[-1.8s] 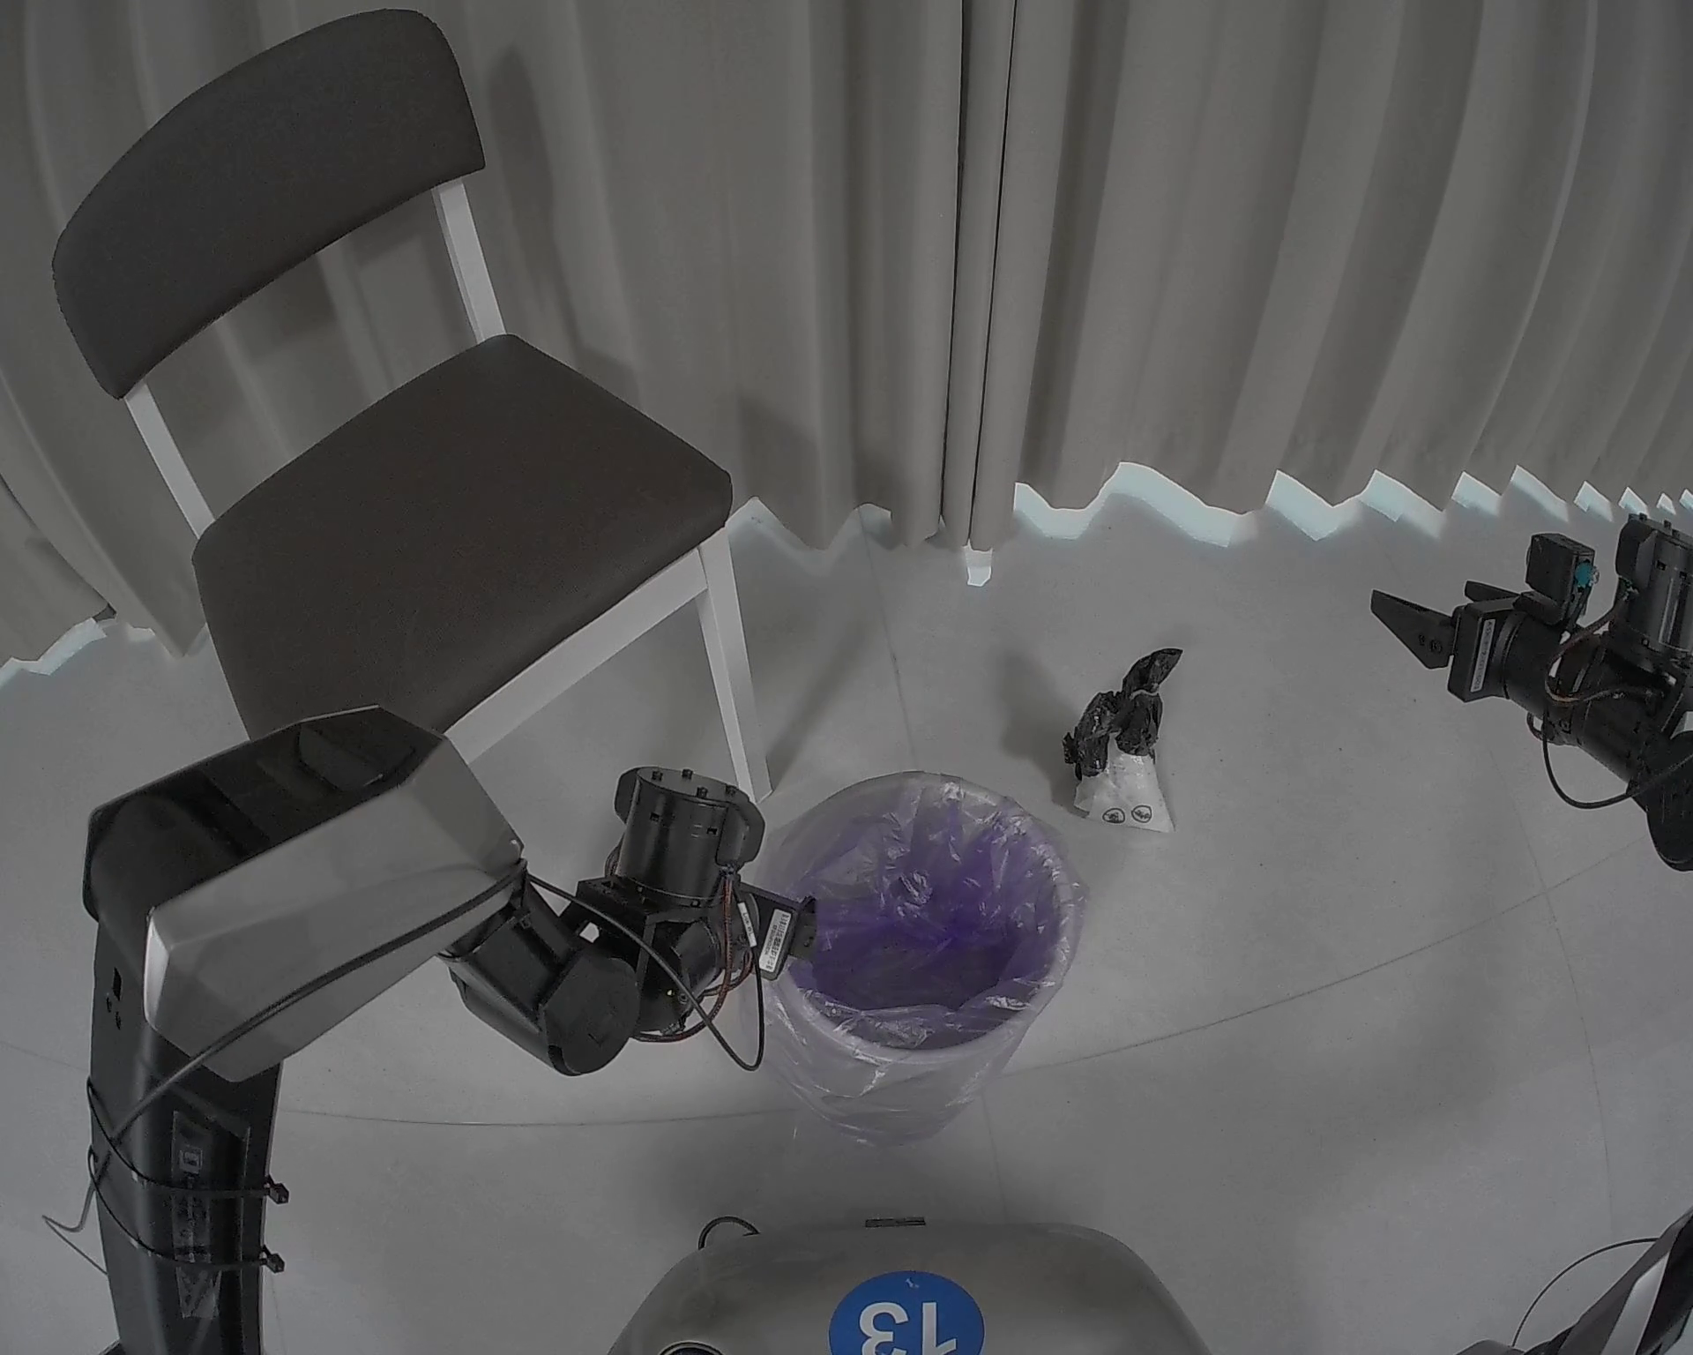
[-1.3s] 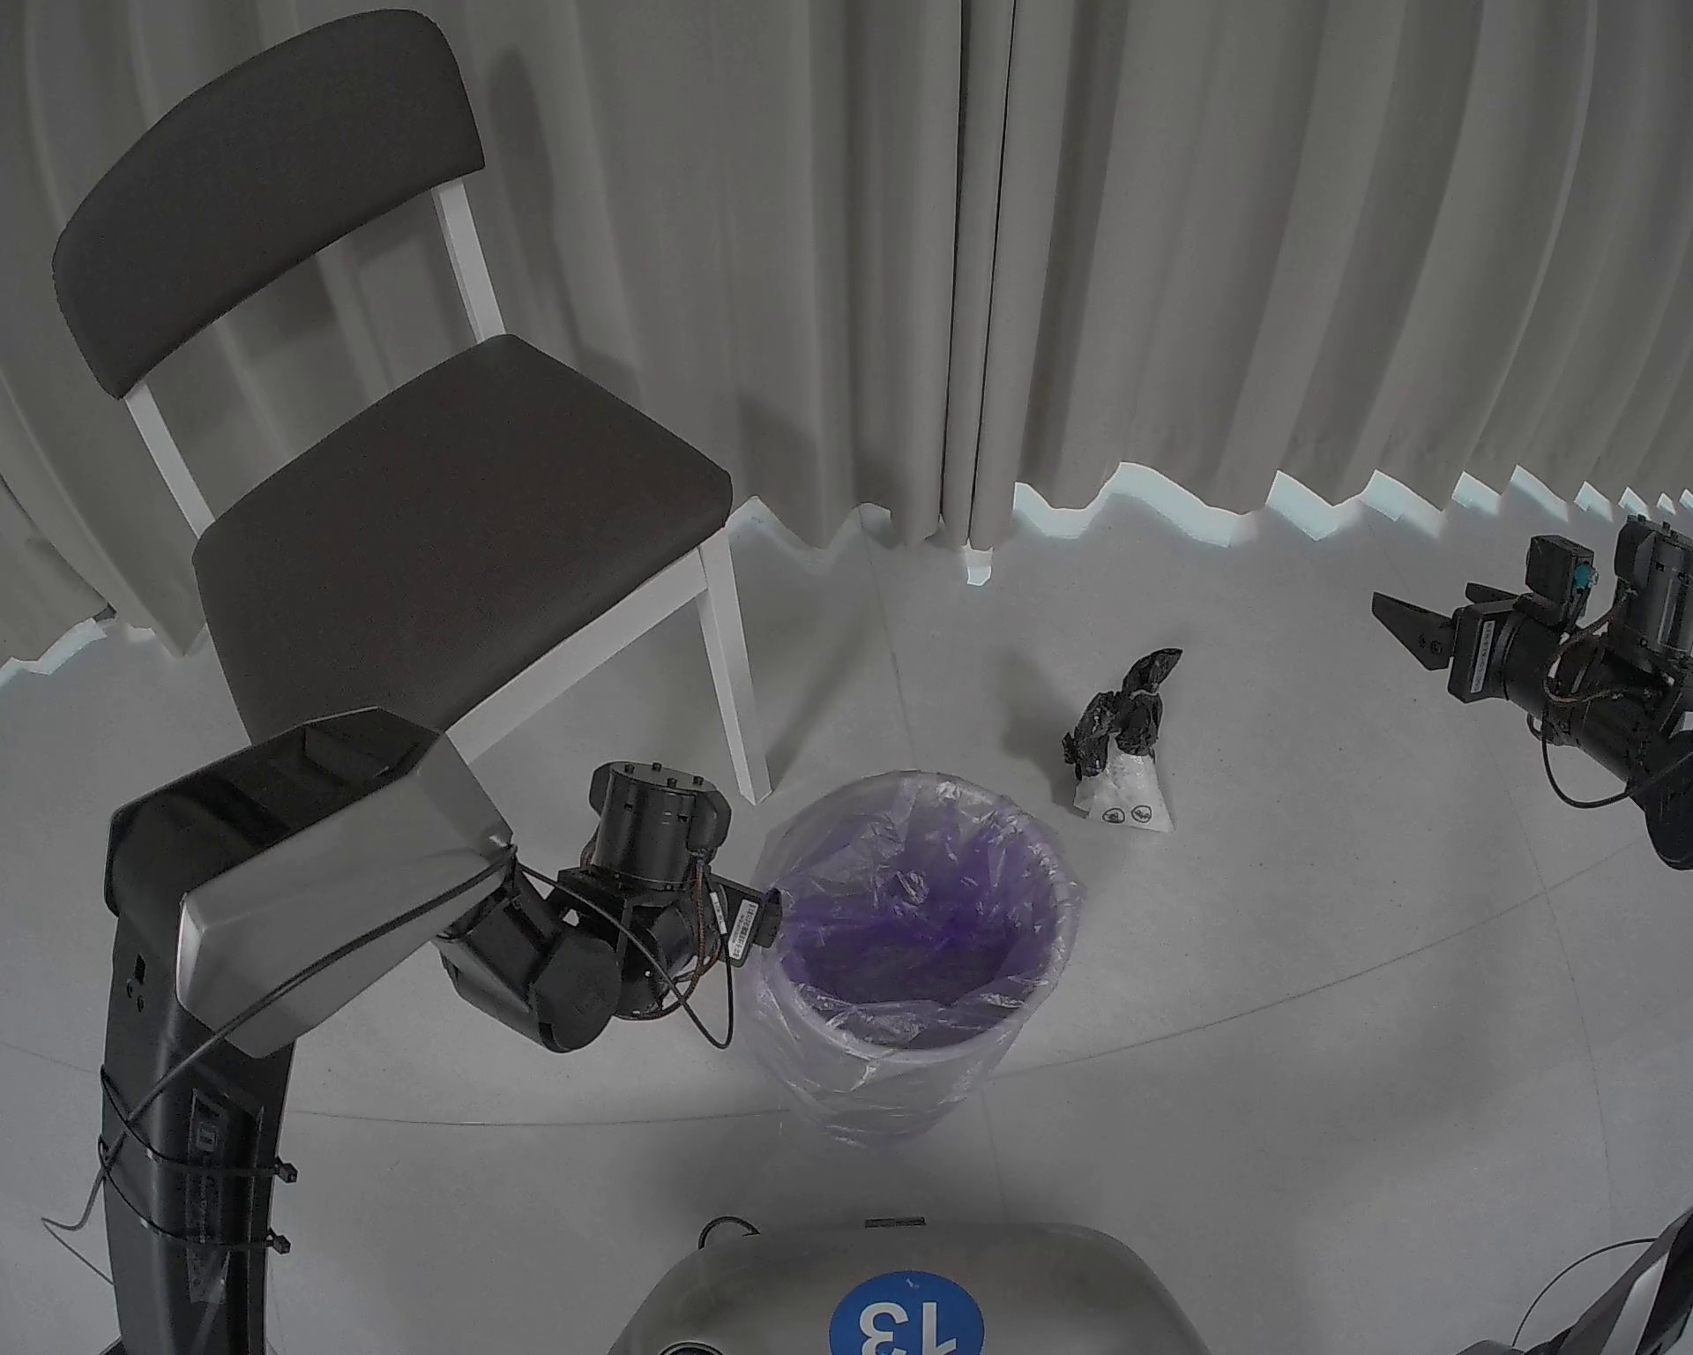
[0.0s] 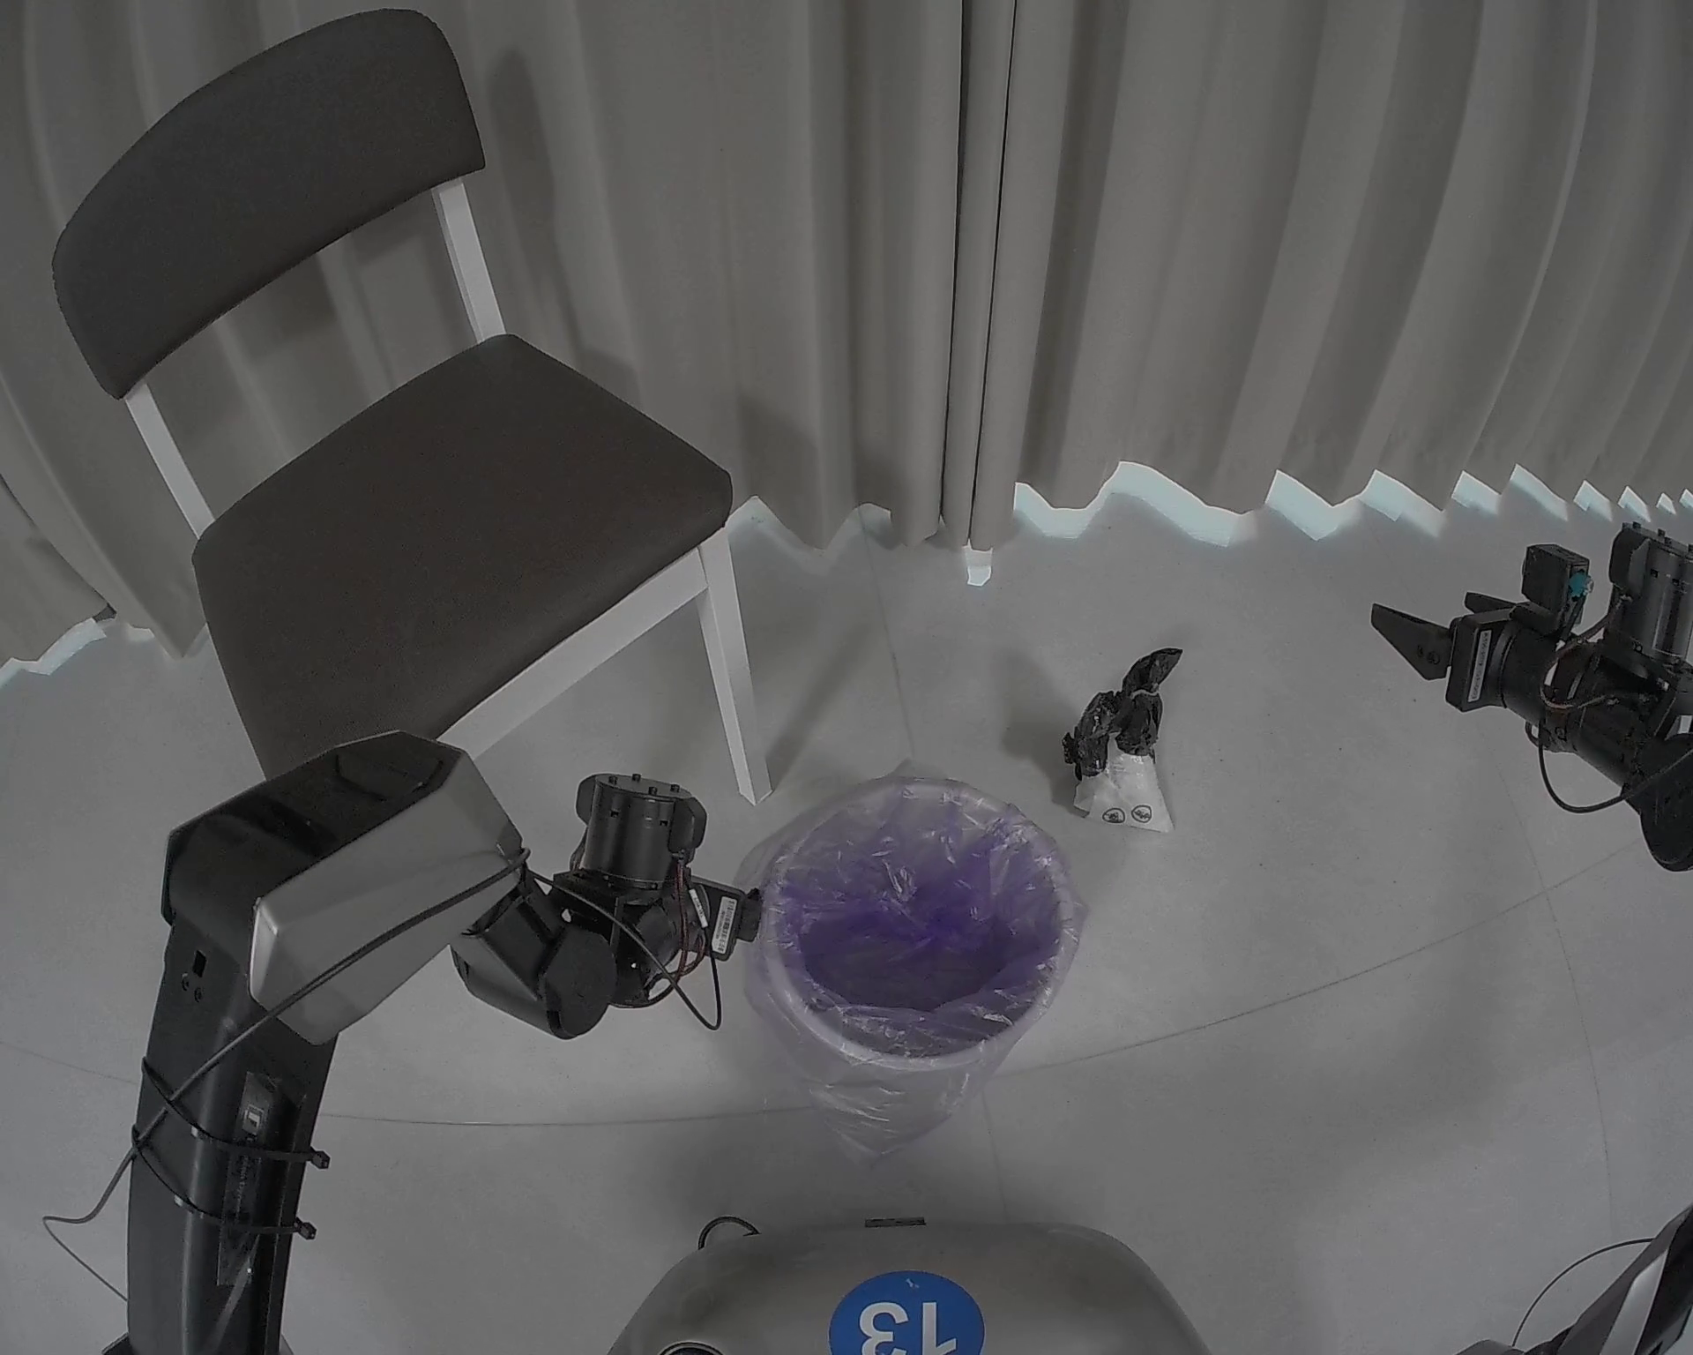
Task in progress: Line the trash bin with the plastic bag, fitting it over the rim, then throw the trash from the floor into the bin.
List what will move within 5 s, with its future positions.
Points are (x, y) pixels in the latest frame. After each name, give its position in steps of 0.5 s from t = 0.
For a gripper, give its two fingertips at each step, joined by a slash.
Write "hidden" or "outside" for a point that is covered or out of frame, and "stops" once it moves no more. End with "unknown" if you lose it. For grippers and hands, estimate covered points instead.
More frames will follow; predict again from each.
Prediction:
robot's left gripper: (645, 866)/(755, 902) (654, 891)/(765, 915) (655, 912)/(766, 922) (620, 920)/(733, 916) (652, 905)/(777, 911) (735, 917)/(865, 975) (798, 897)/(921, 965) (826, 905)/(937, 980) (827, 937)/(930, 1017) (789, 1005)/(892, 1095) (816, 911)/(928, 992)

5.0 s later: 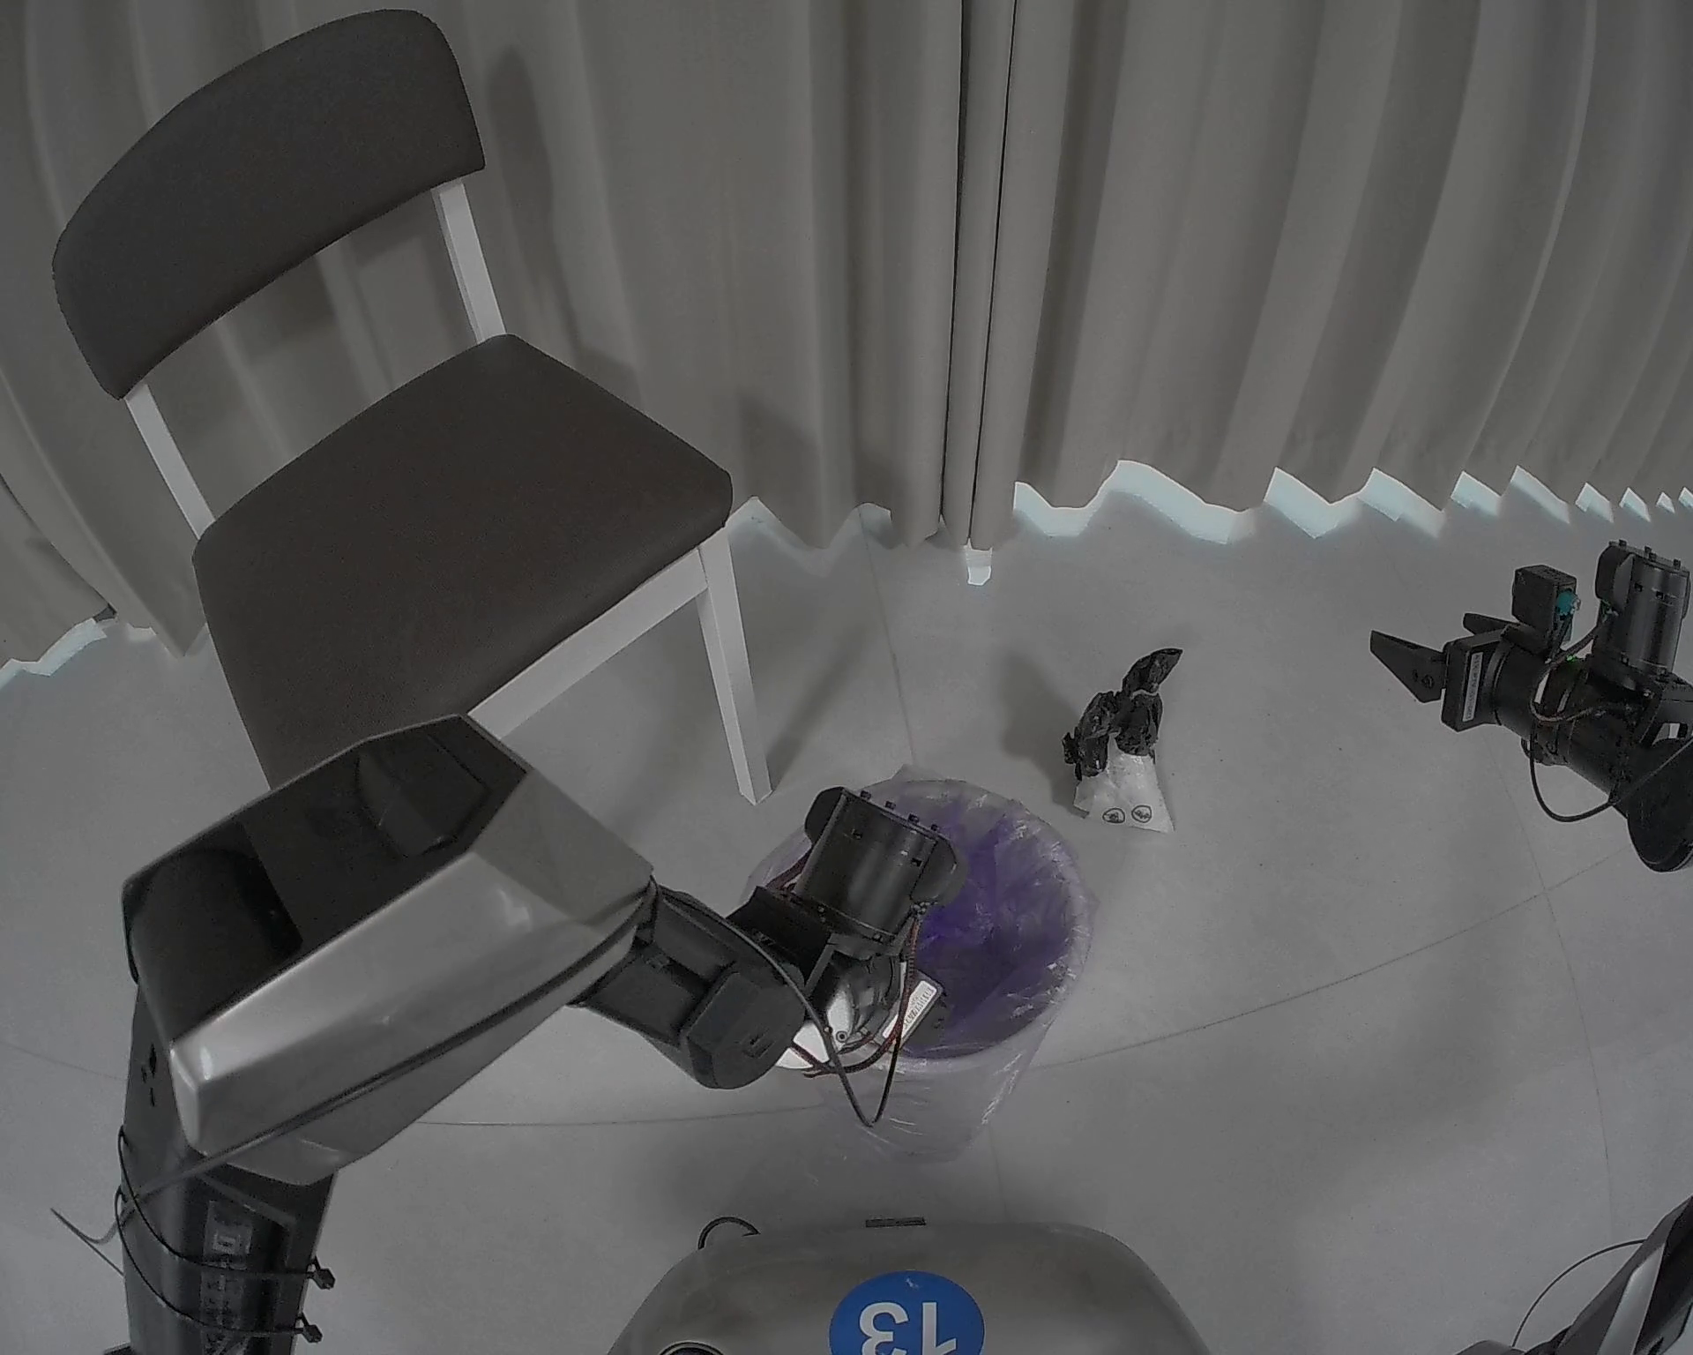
purple plastic bag: (918, 953) (916, 957) (916, 959) (918, 963) (917, 964) (912, 973) (915, 978) (923, 979) (923, 979) (910, 990) (912, 990)
white trash bin: (928, 950) (928, 950) (926, 953) (928, 955) (928, 958) (921, 975) (924, 977) (931, 974) (931, 974) (918, 985) (920, 985)
robot's left gripper: (816, 911)/(928, 992) (783, 921)/(882, 1005) (757, 943)/(852, 1035) (745, 939)/(843, 1032) (736, 948)/(835, 1045) (742, 963)/(841, 1055) (737, 965)/(835, 1054) (755, 908)/(860, 997) (785, 920)/(874, 1015) (738, 957)/(820, 1060) (718, 948)/(810, 1050)

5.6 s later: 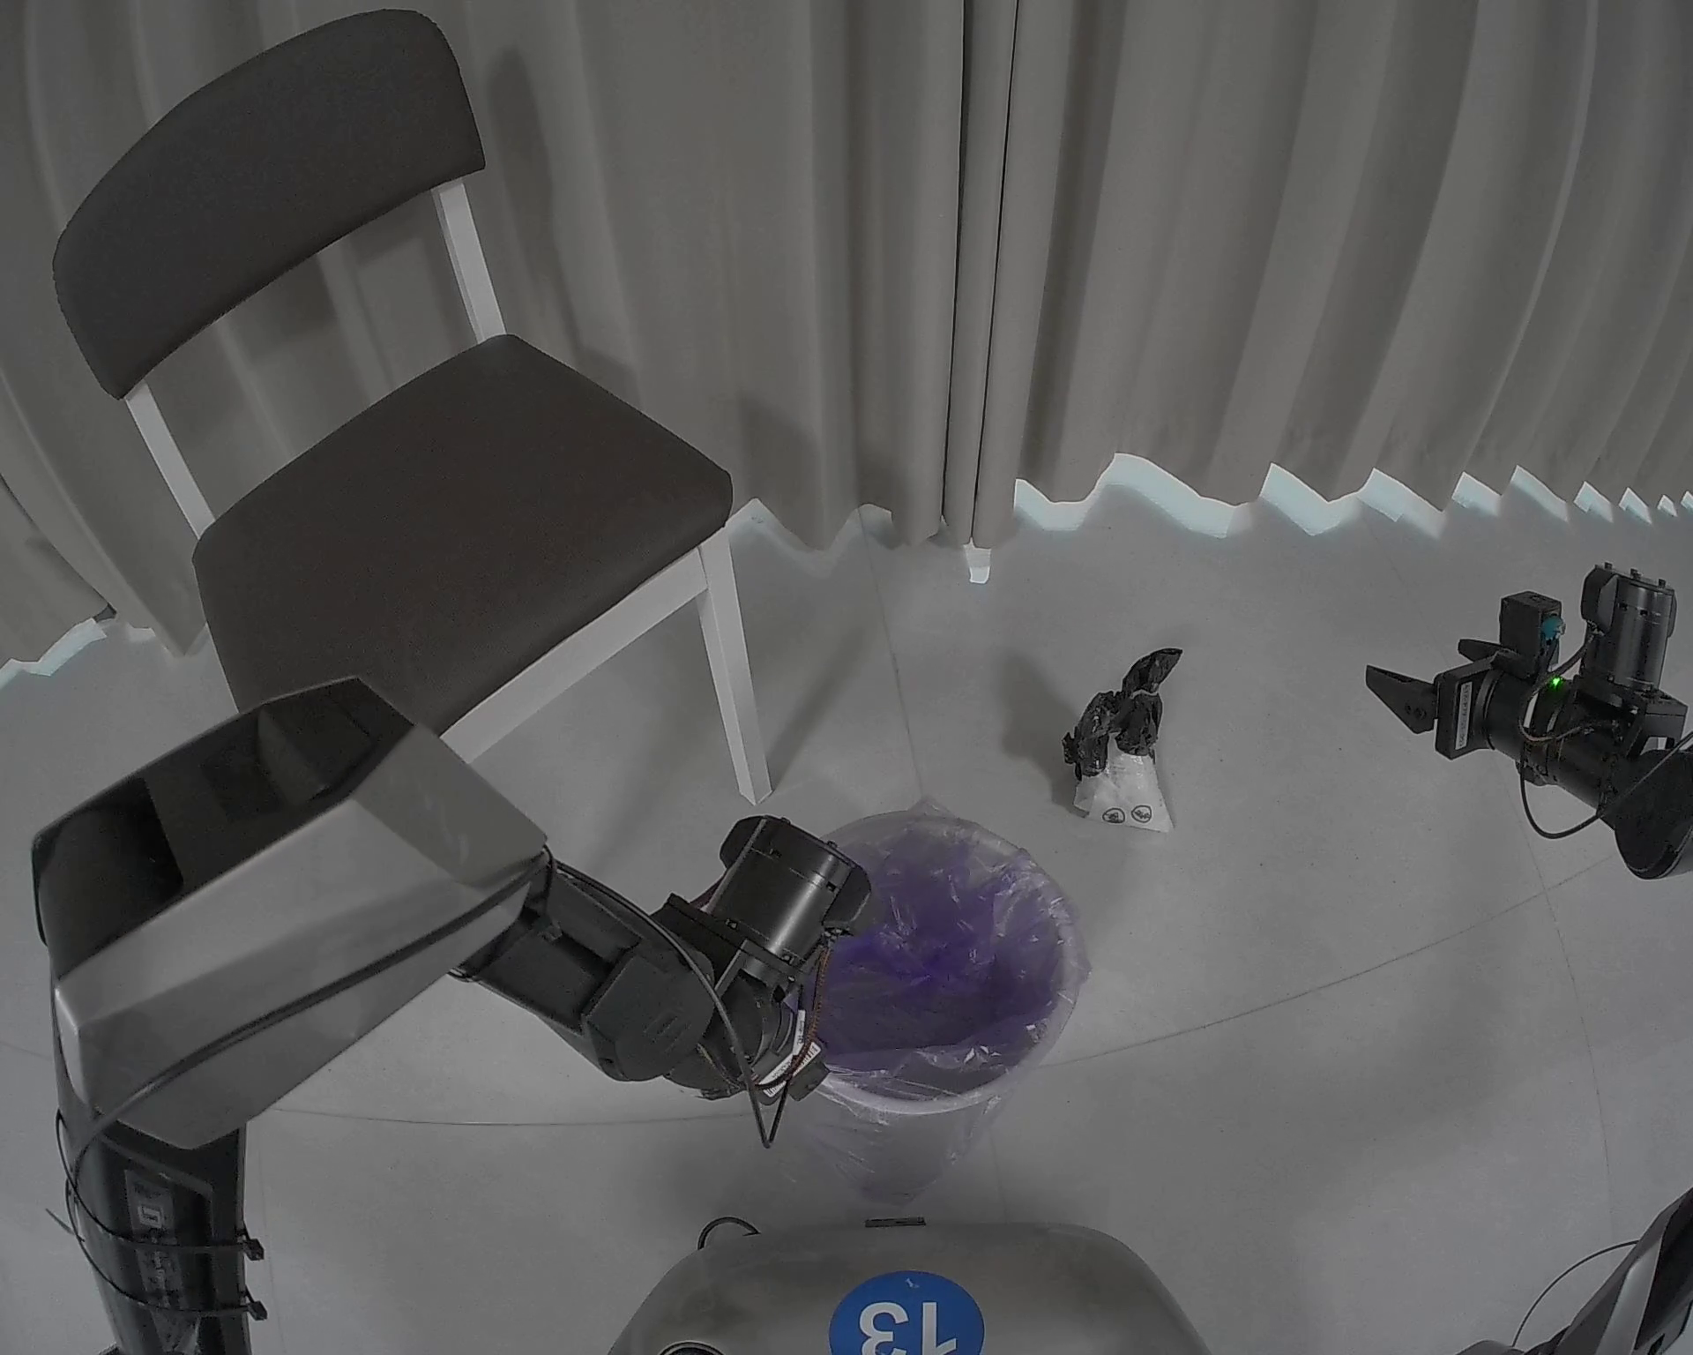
robot's left gripper: (699, 962)/(798, 1064) (715, 948)/(817, 1044) (715, 985)/(811, 1082) (698, 997)/(795, 1092) (736, 987)/(827, 1073) (719, 1010)/(814, 1101) (689, 985)/(812, 1073) (702, 888)/(849, 960) (684, 871)/(849, 932) (680, 883)/(854, 958) (529, 862)/(715, 960)
robot's right gripper: (1373, 679)/(1461, 657) (1372, 681)/(1460, 659) (1382, 676)/(1470, 656) (1380, 681)/(1467, 660) (1379, 683)/(1466, 663) (1362, 702)/(1445, 681) (1288, 727)/(1373, 717) (1287, 695)/(1389, 692) (1316, 758)/(1420, 757) (1369, 749)/(1471, 748) (1409, 728)/(1509, 728)

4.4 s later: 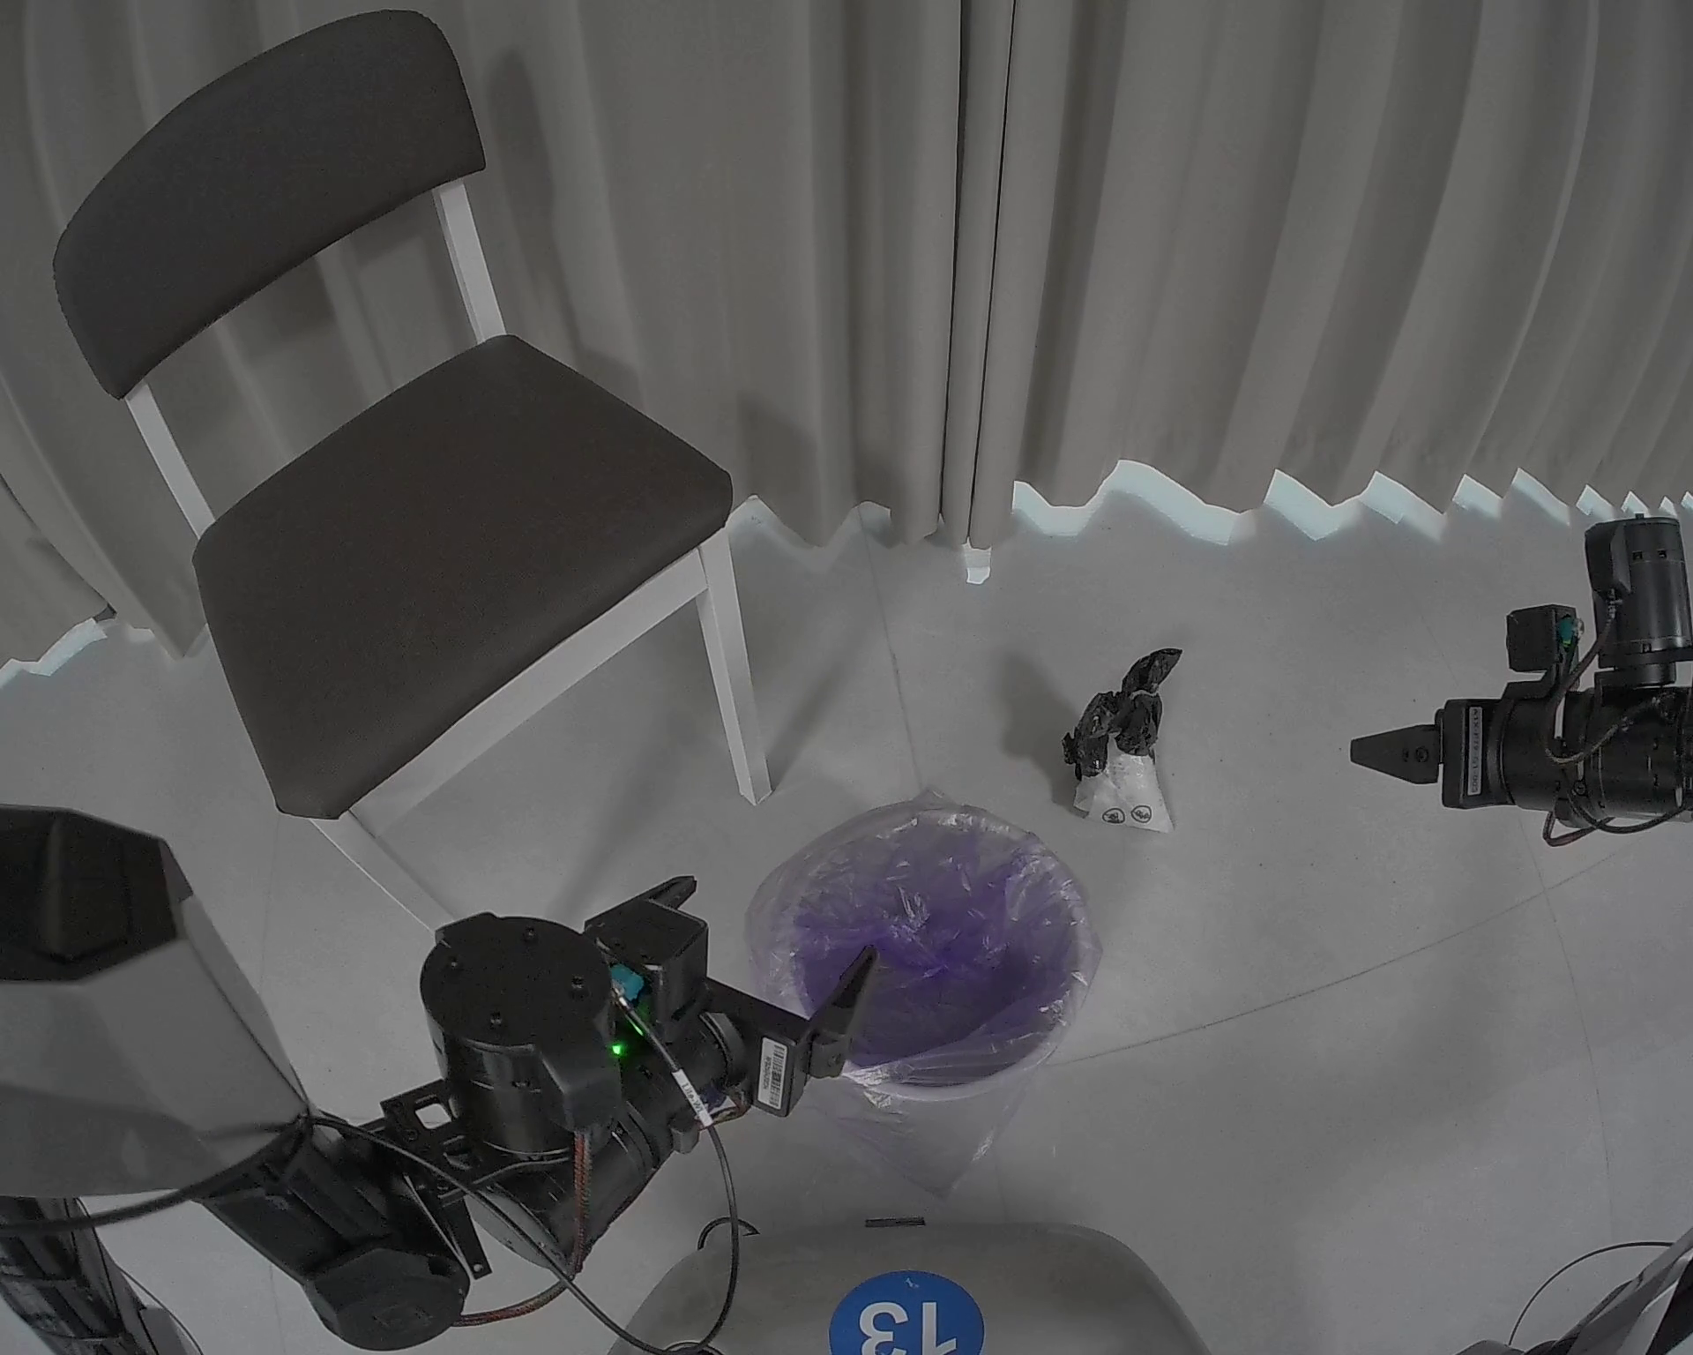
purple plastic bag: (926, 979) (926, 979) (926, 979) (995, 1035) (1012, 1052) (998, 1057) (966, 1062) (941, 1063) (925, 1064) (914, 1065) (904, 1066)
white trash bin: (934, 974) (934, 974) (934, 974) (1000, 1030) (1019, 1049) (1004, 1055) (971, 1062) (946, 1065) (930, 1067) (918, 1068) (907, 1069)
crumpled black and white wrapper: (1122, 749) (1122, 749) (1122, 749) (1174, 789) (1189, 803) (1180, 809) (1158, 816) (1141, 819) (1132, 822) stops
robot's left gripper: (694, 891)/(866, 963) (570, 874)/(752, 967) (446, 786)/(638, 896) (431, 787)/(621, 902) (429, 808)/(614, 930) (415, 804)/(597, 925) (422, 825)/(605, 948) (411, 819)/(592, 941) (400, 801)/(581, 917) (382, 768)/(559, 865) (344, 773)/(511, 851)
robot's right gripper: (1360, 754)/(1462, 752) (1401, 732)/(1502, 731) (1428, 732)/(1527, 732) (1436, 749)/(1531, 750) (1429, 781)/(1524, 779) (1425, 793)/(1521, 791) (1400, 795)/(1495, 794) (1395, 810)/(1491, 809) (1367, 760)/(1460, 765) (1257, 678)/(1343, 700) (1203, 686)/(1286, 710)

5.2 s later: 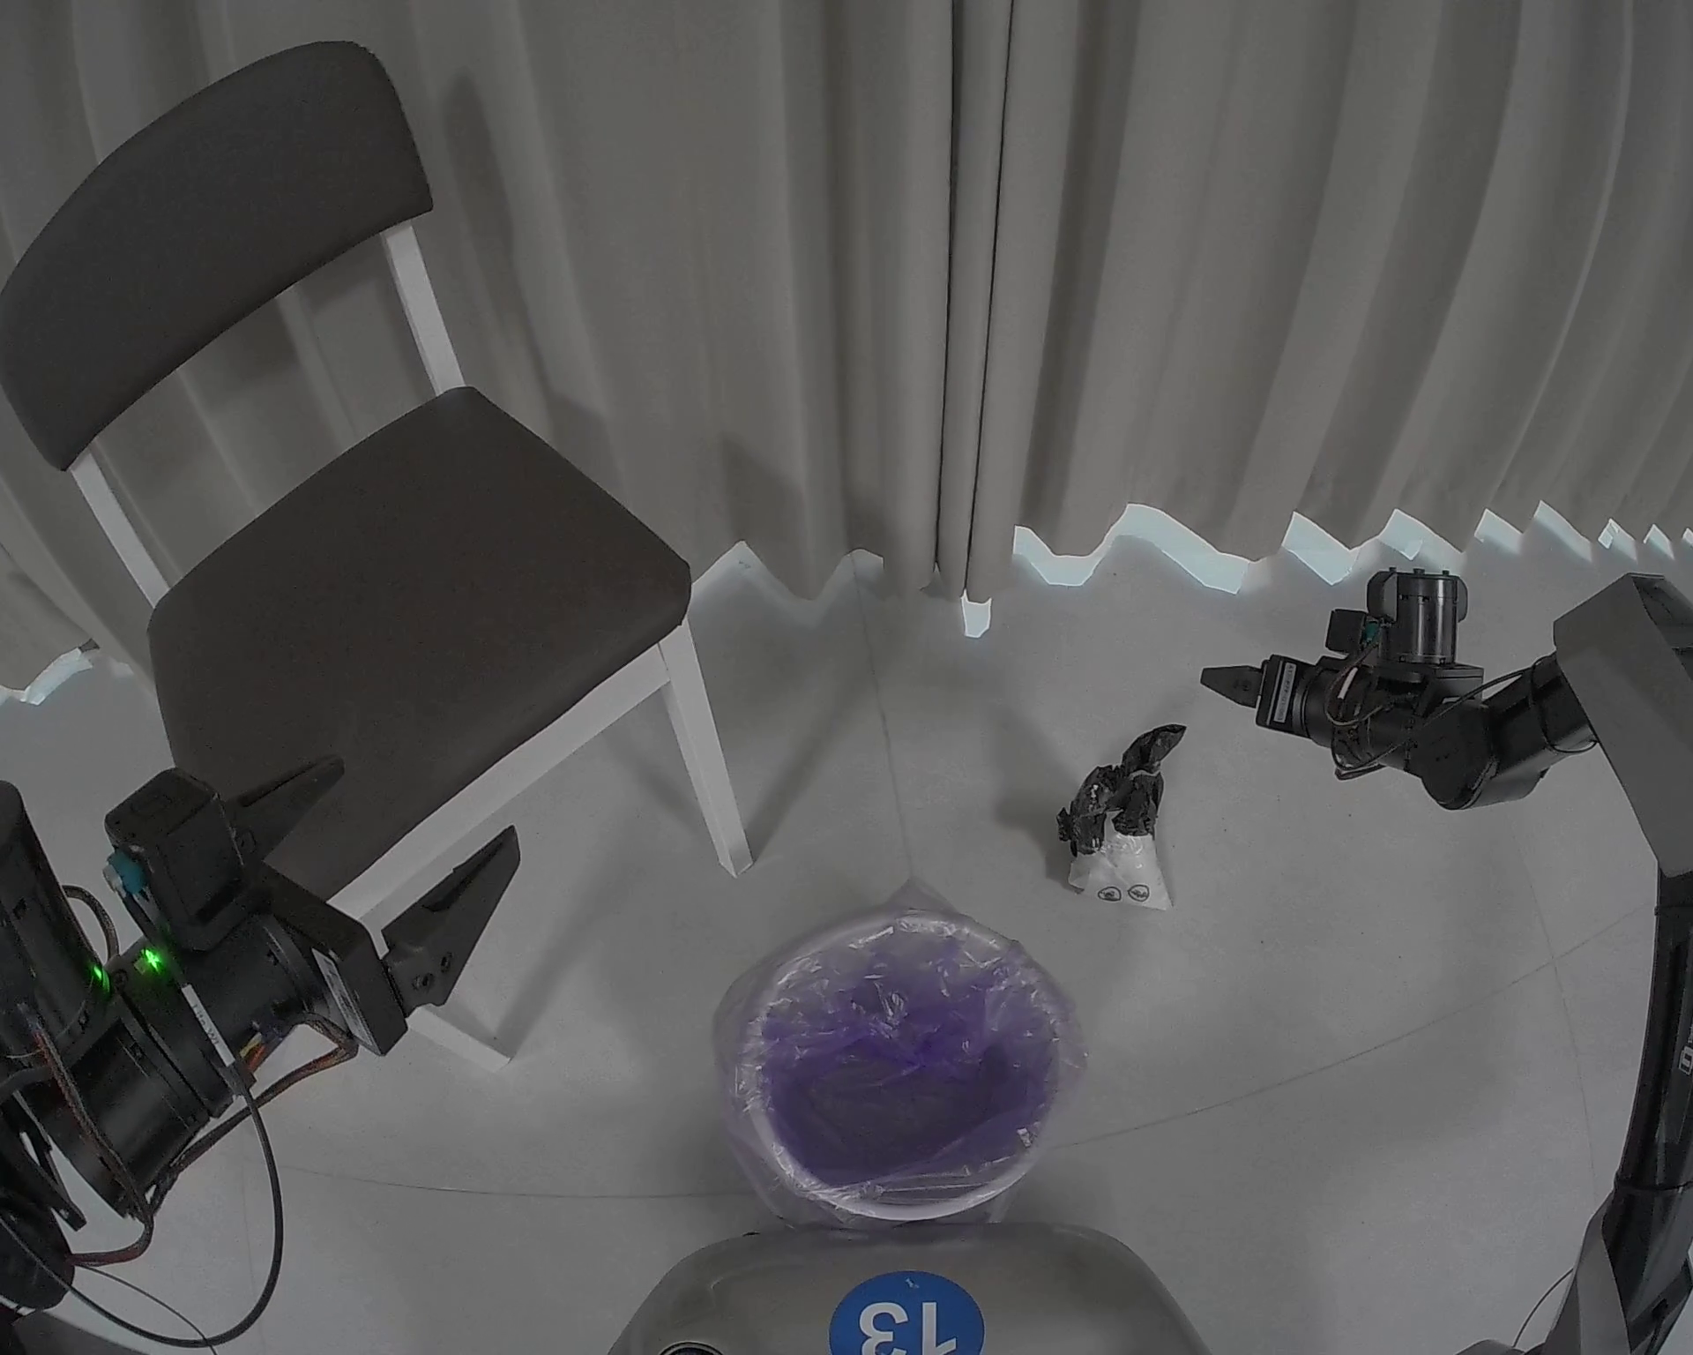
purple plastic bag: (899, 1067) (901, 1072) (903, 1077) (905, 1082) (905, 1074) (905, 1067) (905, 1067) (905, 1067) (904, 1052) (903, 1017) (901, 1000)
white trash bin: (902, 1069) (903, 1075) (904, 1082) (905, 1088) (906, 1080) (907, 1072) (907, 1072) (907, 1072) (907, 1055) (905, 1012) (904, 992)
crumpled black and white wrapper: (1119, 826) (1121, 834) (1123, 842) (1124, 850) (1124, 843) (1124, 836) (1129, 835) (1145, 804) (1149, 735) (1118, 675) (1063, 710)
robot's left gripper: (345, 776)/(512, 855) (359, 762)/(526, 849) (384, 780)/(547, 906) (378, 795)/(540, 920) (362, 794)/(522, 917) (356, 792)/(517, 921) (360, 801)/(520, 934) (357, 798)/(517, 930) (354, 780)/(518, 923) (356, 822)/(520, 993) (347, 877)/(501, 1088)
robot's right gripper: (1200, 682)/(1281, 706) (1170, 682)/(1252, 703) (1163, 704)/(1245, 724) (1156, 738)/(1237, 755) (1132, 786)/(1213, 799) (1150, 816)/(1170, 819) (1160, 822)/(1164, 823) (1180, 782)/(1184, 782) (1211, 677)/(1216, 677) (1177, 592)/(1182, 593) (1073, 657)/(1079, 656)

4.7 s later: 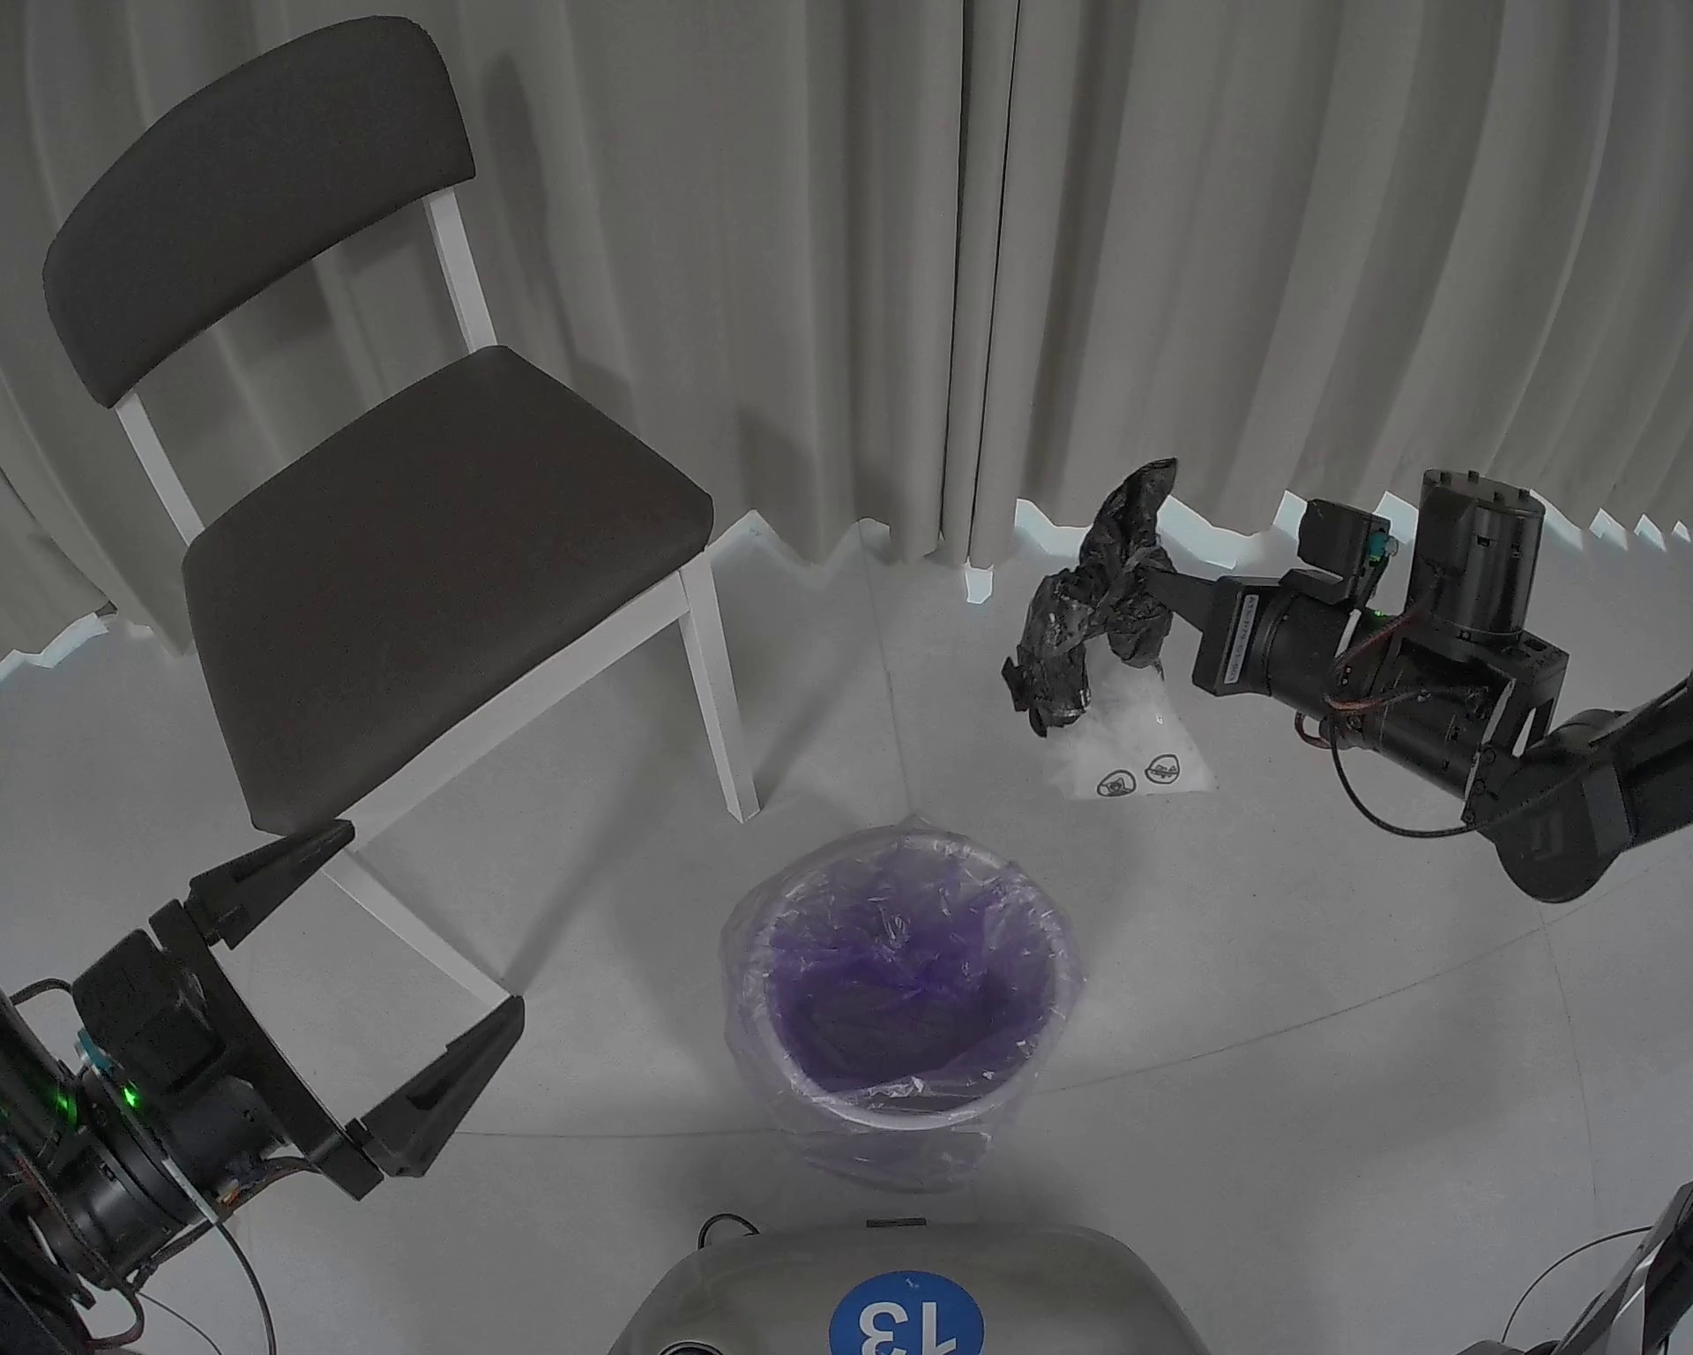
crumpled black and white wrapper: (1106, 651) (1034, 749) (962, 848) (901, 932) (888, 959) (895, 974) (902, 990) (936, 964) (917, 969) (893, 977) (881, 983)
robot's left gripper: (357, 848)/(519, 1027) (315, 871)/(472, 1084) (361, 883)/(503, 999) (384, 857)/(529, 947) (383, 860)/(528, 951) (384, 864)/(529, 956) (384, 867)/(529, 958) (369, 855)/(512, 938) stops
robot's right gripper: (1141, 591)/(1146, 591) (1032, 738)/(1038, 737) (970, 840)/(976, 837) (935, 912)/(940, 910) (910, 952)/(916, 949) (930, 981)/(936, 979) (947, 1001)/(951, 999) (987, 960)/(992, 959) (956, 962)/(961, 960) (934, 1008)/(939, 1006) (888, 1030)/(983, 992)

